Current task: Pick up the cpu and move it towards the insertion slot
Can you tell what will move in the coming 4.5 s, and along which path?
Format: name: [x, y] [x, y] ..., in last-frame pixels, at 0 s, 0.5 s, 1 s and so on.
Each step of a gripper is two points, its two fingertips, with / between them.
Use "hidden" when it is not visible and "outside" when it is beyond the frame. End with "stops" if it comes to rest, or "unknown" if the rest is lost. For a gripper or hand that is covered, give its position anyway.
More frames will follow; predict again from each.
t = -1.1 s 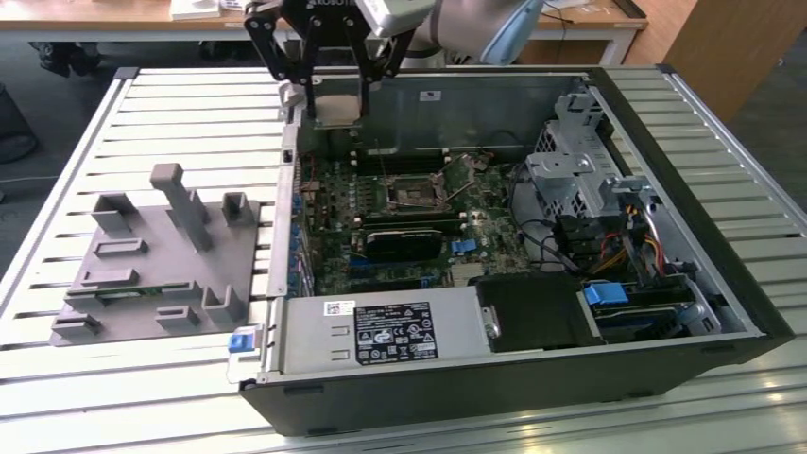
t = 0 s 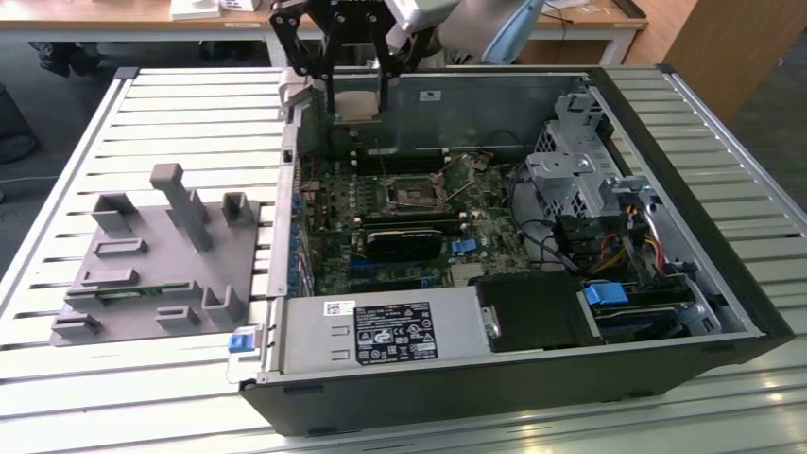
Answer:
silver CPU chip: [356, 106] [363, 100] [368, 95] [373, 89] [380, 85] [387, 83] [397, 83] [406, 83] [411, 83] [416, 83]
gripper: [378, 105]/[333, 106] [385, 99]/[342, 101] [389, 93]/[346, 95] [393, 88]/[352, 89] [399, 84]/[359, 85] [406, 82]/[366, 83] [416, 81]/[376, 82] [426, 82]/[386, 83] [432, 82]/[392, 83] [434, 82]/[395, 83]

